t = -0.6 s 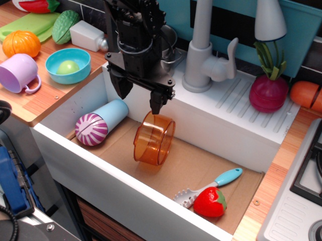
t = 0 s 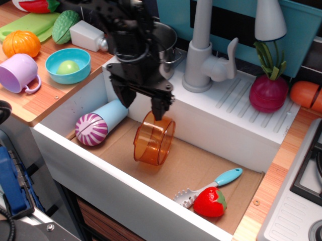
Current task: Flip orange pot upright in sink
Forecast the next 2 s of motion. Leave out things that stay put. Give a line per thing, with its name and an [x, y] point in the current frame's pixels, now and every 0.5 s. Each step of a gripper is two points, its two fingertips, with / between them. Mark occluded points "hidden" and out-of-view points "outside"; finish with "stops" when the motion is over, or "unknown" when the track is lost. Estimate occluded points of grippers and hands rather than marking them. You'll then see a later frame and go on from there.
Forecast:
black robot gripper: [126, 107]/[158, 119] [129, 112]/[158, 120] [138, 116]/[167, 121] [154, 124]/[172, 127] [170, 132]/[177, 133]

